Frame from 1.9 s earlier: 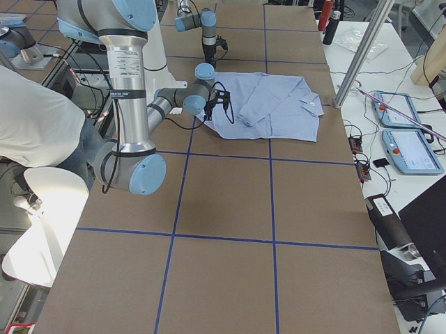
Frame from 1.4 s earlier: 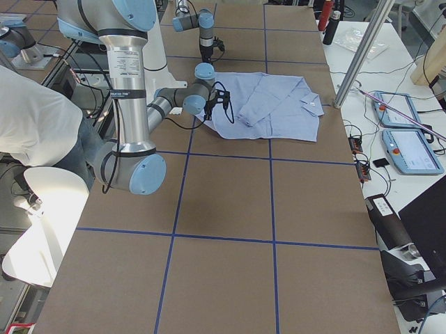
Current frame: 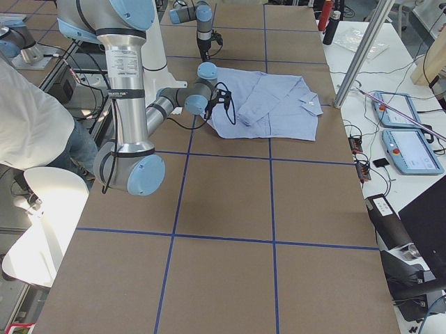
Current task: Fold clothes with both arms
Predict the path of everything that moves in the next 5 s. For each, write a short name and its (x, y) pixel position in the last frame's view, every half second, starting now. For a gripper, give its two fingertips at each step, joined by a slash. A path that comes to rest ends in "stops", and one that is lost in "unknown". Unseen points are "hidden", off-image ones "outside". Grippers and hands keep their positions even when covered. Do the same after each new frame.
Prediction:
light blue shirt: (260, 104) (253, 100) (246, 97) (242, 96) (238, 95) (237, 95) (241, 95) (246, 95) (252, 95) (256, 95) (259, 95)
robot's left gripper: (205, 66)/(205, 66) (203, 64)/(203, 64) (195, 57)/(195, 57) (185, 56)/(185, 56) (181, 52)/(181, 52) (187, 53)/(187, 53) (204, 48)/(204, 48) (219, 45)/(219, 45) (234, 44)/(234, 44) (248, 43)/(248, 43) (257, 49)/(257, 49)
robot's right gripper: (209, 118)/(209, 118) (206, 114)/(206, 114) (199, 106)/(199, 106) (189, 104)/(189, 104) (185, 103)/(185, 104) (196, 103)/(196, 103) (216, 102)/(216, 103) (238, 101)/(238, 101) (258, 101)/(258, 101) (272, 101)/(272, 101) (280, 106)/(280, 106)

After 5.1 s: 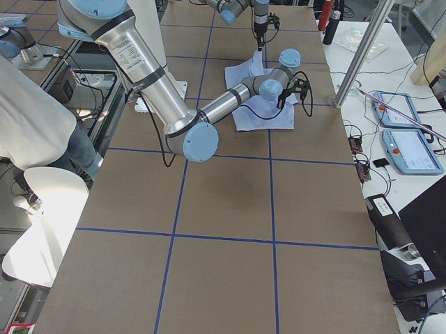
light blue shirt: (259, 95) (260, 96) (260, 96) (261, 98) (261, 98) (261, 98) (261, 98) (261, 98) (261, 98) (261, 98) (252, 104)
robot's left gripper: (259, 50)/(259, 50) (265, 52)/(265, 52) (266, 52)/(266, 52) (266, 51)/(267, 53) (267, 44)/(269, 52) (267, 42)/(269, 50) (265, 39)/(268, 48) stops
robot's right gripper: (280, 107)/(280, 107) (281, 113)/(281, 113) (281, 113)/(281, 113) (284, 111)/(284, 113) (281, 105)/(278, 118) (260, 108)/(258, 121) (252, 118)/(250, 131) (247, 122)/(245, 132) (245, 126)/(245, 126) (239, 125)/(239, 125) (220, 126)/(220, 127)

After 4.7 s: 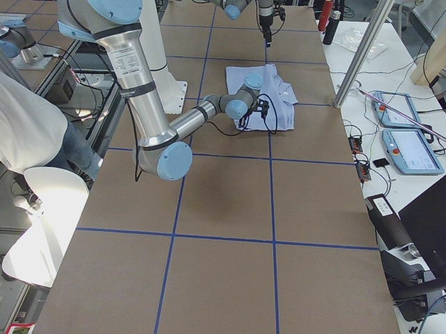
light blue shirt: (261, 98) (246, 109) (232, 116) (217, 122) stops
robot's left gripper: (265, 37)/(267, 46) (265, 36)/(267, 44) (264, 34)/(267, 42) (258, 37)/(260, 46) (235, 53)/(237, 61) (216, 74)/(219, 80) (215, 78)/(219, 85) (215, 78)/(218, 84) (214, 79)/(217, 85) (214, 81)/(216, 86) (214, 83)/(215, 84)
robot's right gripper: (231, 125)/(231, 125) (210, 128)/(210, 128) (179, 132)/(179, 132) (176, 125)/(175, 129) (215, 96)/(211, 111) (233, 84)/(228, 101) stops

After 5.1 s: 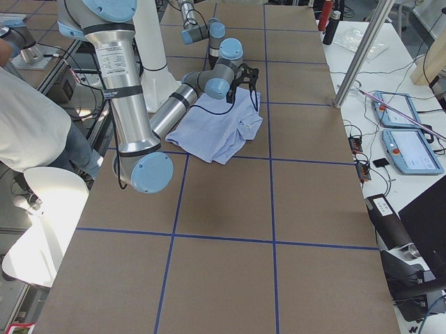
light blue shirt: (217, 122) (225, 116) (233, 111) (241, 108) (248, 106) (252, 106) stops
robot's left gripper: (215, 84)/(215, 84) (221, 77)/(221, 77) (247, 71)/(247, 71) (272, 77)/(272, 77) (287, 81)/(288, 81) (291, 80)/(291, 80) (290, 72)/(293, 76) (280, 57)/(285, 61) stops
robot's right gripper: (237, 85)/(232, 101) (237, 85)/(233, 102) (239, 85)/(234, 102) (240, 86)/(236, 102) (242, 86)/(237, 103) (243, 89)/(239, 105) (242, 96)/(240, 111) (235, 105)/(234, 120) (234, 108)/(233, 121) (232, 112)/(231, 120) (231, 111)/(230, 118)

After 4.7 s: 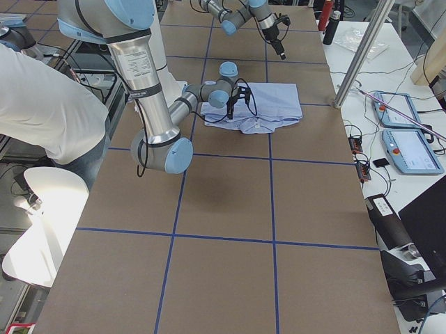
robot's right gripper: (231, 111)/(231, 119) (230, 111)/(229, 117) (229, 114)/(229, 114) (228, 111)/(228, 111) (227, 105)/(227, 105) (227, 104)/(227, 104) (230, 104)/(230, 106) (227, 105)/(226, 109) (221, 104)/(220, 112) (218, 108)/(217, 116) (216, 109)/(215, 115)

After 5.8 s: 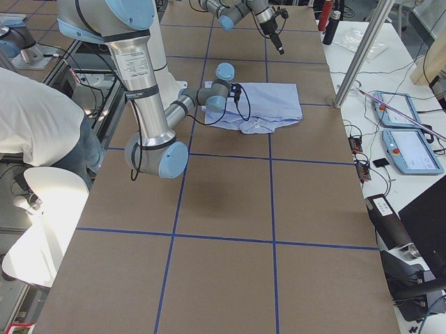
robot's right gripper: (216, 103)/(216, 104) (215, 108)/(215, 108) (215, 108)/(213, 115) (227, 94)/(225, 107) (242, 99)/(243, 113) (249, 109)/(251, 122) (250, 111)/(252, 123) (252, 114)/(253, 126) (252, 113)/(253, 125) (251, 113)/(251, 124) (251, 115)/(251, 121)

